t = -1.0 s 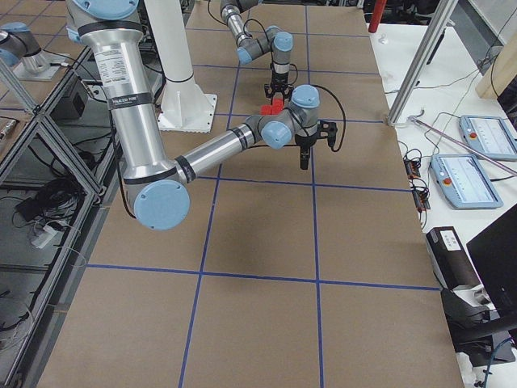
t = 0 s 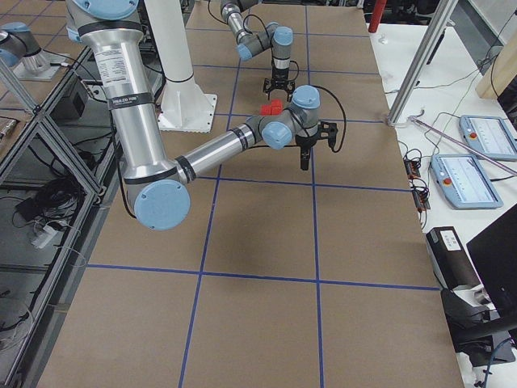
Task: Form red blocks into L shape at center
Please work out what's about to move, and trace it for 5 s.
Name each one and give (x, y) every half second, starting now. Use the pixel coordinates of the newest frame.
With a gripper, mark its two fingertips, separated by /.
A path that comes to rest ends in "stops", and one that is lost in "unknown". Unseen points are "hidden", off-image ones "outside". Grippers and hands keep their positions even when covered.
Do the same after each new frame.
robot's left gripper: (268, 98)/(286, 99) (258, 71)/(273, 74) (263, 39)/(271, 45) (283, 9)/(285, 16) outside/(286, 2) stops
robot's right gripper: (307, 150)/(305, 169) (307, 150)/(306, 169) (314, 162)/(313, 183) (311, 197)/(311, 221) (305, 218)/(306, 245) (305, 220)/(307, 247) (307, 222)/(308, 250) (310, 221)/(312, 248) (312, 219)/(315, 246) (315, 217)/(318, 244) (315, 213)/(318, 240)

